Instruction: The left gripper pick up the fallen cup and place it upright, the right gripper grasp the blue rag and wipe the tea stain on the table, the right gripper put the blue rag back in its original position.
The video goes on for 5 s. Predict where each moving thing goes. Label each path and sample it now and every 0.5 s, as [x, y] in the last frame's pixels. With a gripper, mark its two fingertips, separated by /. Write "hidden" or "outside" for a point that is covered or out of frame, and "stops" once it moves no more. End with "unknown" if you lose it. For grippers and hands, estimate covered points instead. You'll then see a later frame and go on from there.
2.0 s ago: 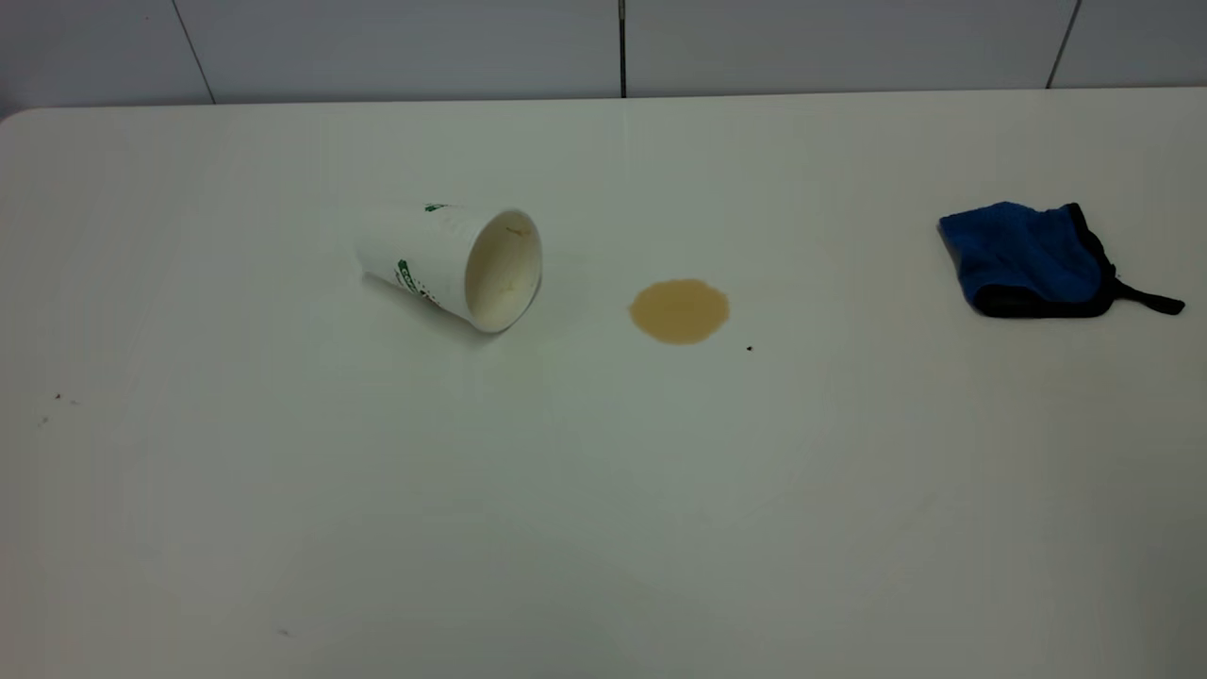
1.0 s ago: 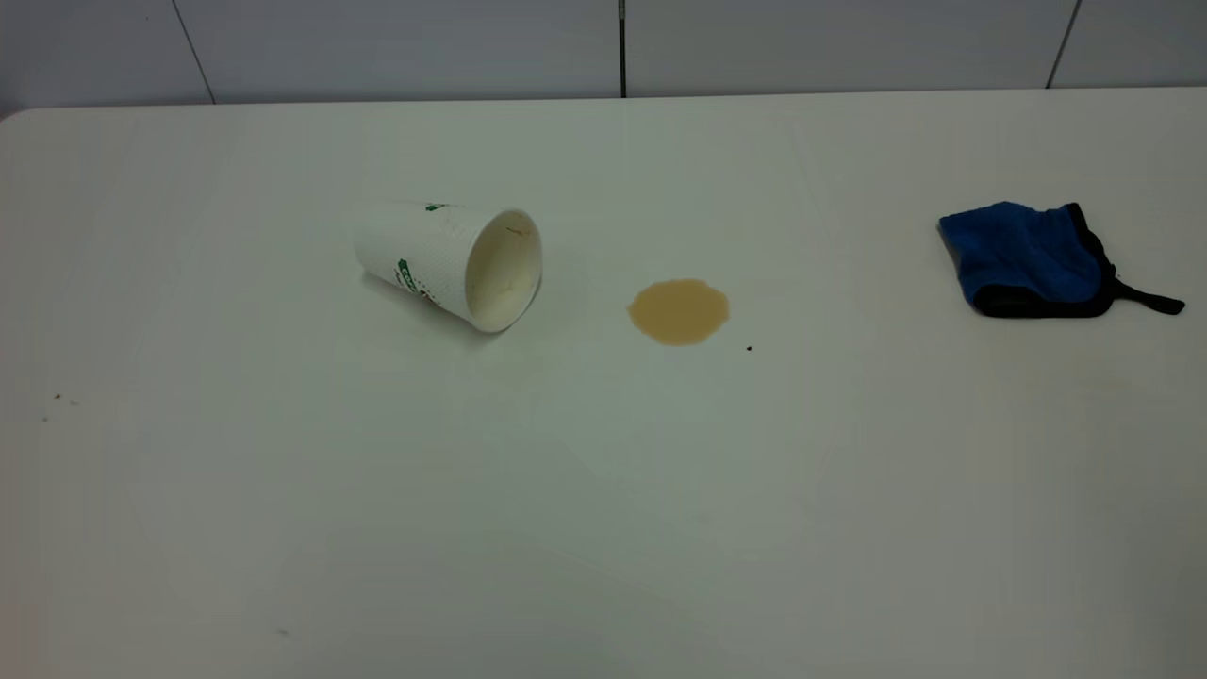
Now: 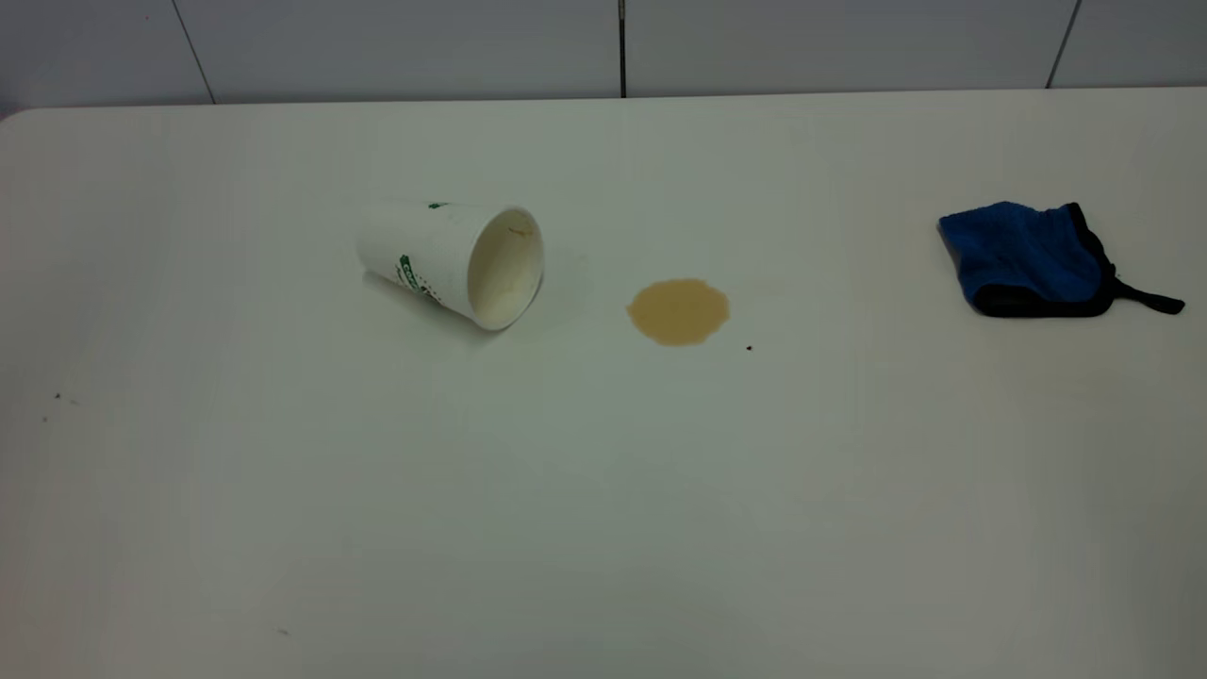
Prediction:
white paper cup: [455, 262] [455, 261] [455, 260] [455, 258] [455, 257] [422, 232] [398, 99] [397, 124] [402, 174] [406, 201] [409, 207]
robot's left gripper: outside outside outside/[415, 33] [446, 128]/[504, 191] [461, 182]/[511, 248] [408, 191]/[416, 203] [364, 40]/[365, 41] [352, 110]/[353, 110] [358, 172]/[360, 172] [359, 211]/[365, 210] [333, 211]/[391, 204]

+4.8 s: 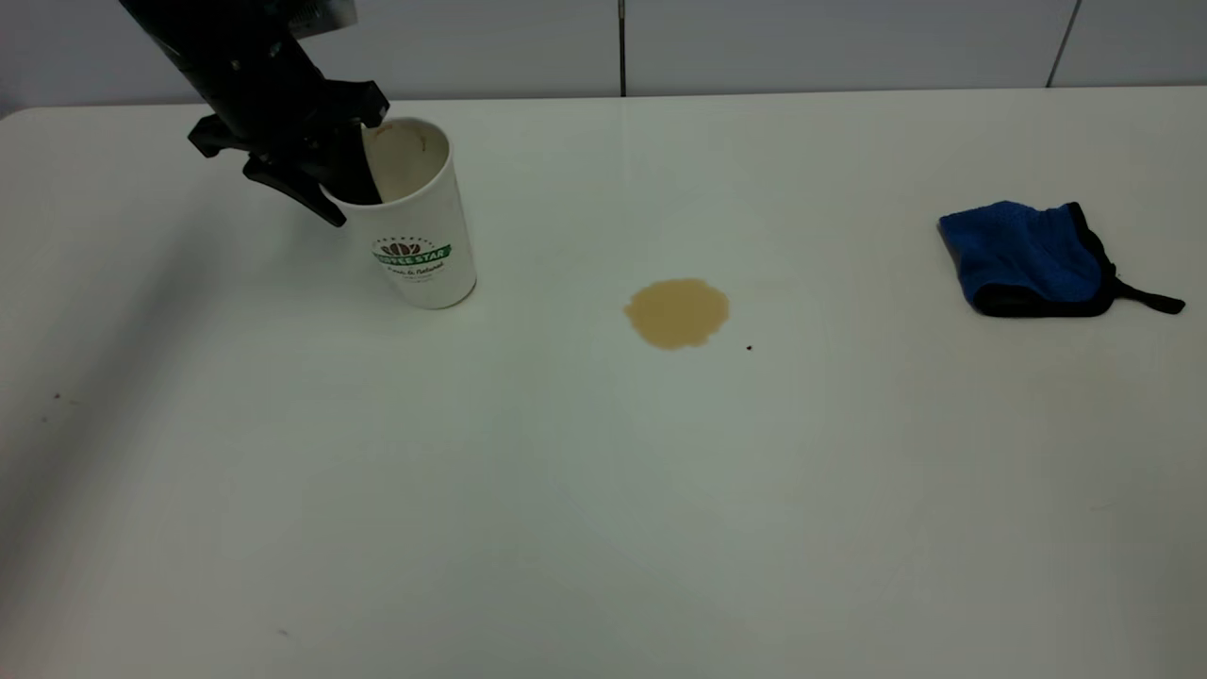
robot's left gripper: [350, 217]/[375, 214] [317, 113]/[389, 103] outside outside outside outside outside outside outside stops

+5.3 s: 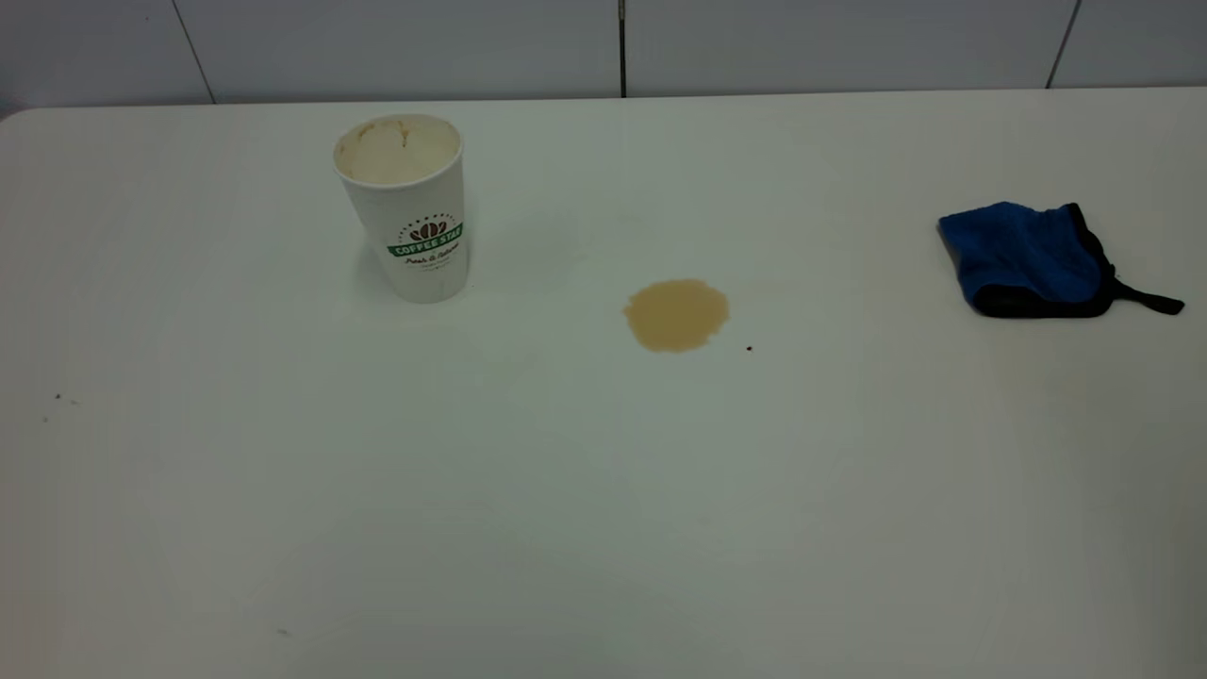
blue rag with black trim: [1035, 262] [1035, 262] [1035, 262] [1035, 262] [1035, 262] [1039, 264] [1010, 268] [795, 303] [702, 314] [641, 306] [732, 285]
robot's right gripper: outside outside [1192, 42]/outside [1011, 141]/[1107, 131] [960, 228]/[1038, 217] [972, 258]/[1044, 247] [984, 258]/[991, 258] [759, 287]/[767, 287] [665, 301]/[672, 300] [557, 318]/[564, 317] [738, 268]/[745, 268]

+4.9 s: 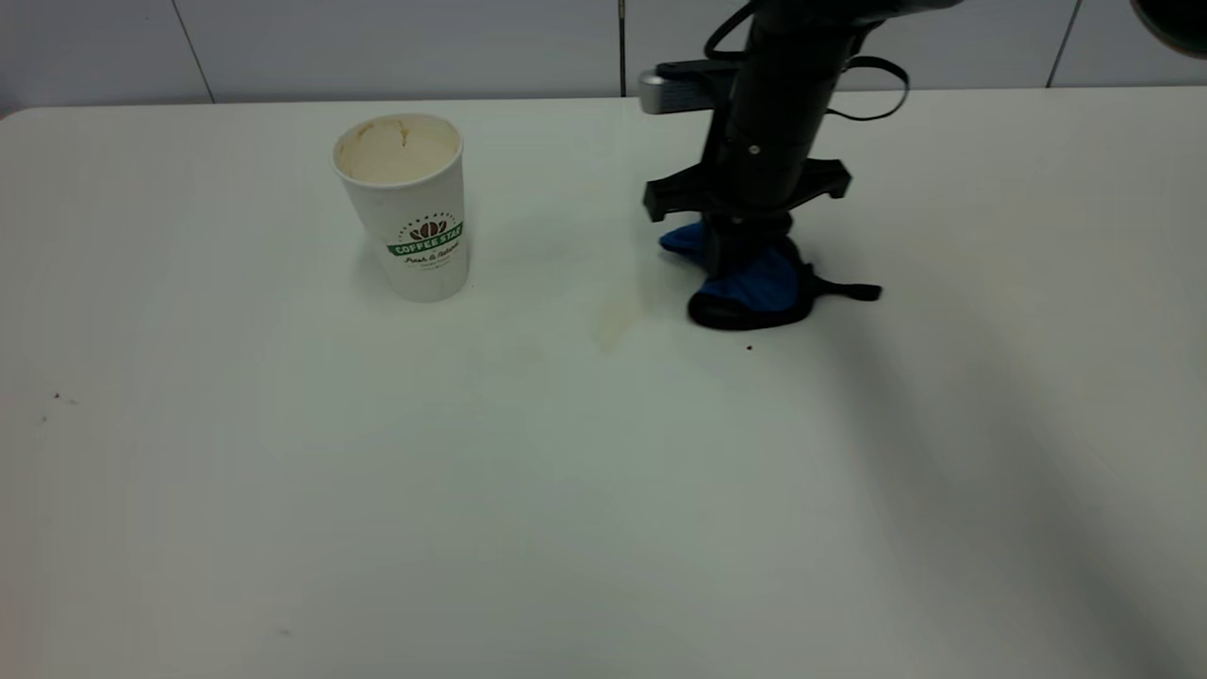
blue rag with black trim: [749, 275] [642, 335] [622, 302] [883, 253] [994, 262] stops
robot's right gripper: [713, 265]/[721, 264] [622, 321]/[629, 319] [589, 287]/[597, 286] [847, 242]/[854, 241] [953, 248]/[983, 248] [932, 102]/[1018, 94] outside outside outside outside outside

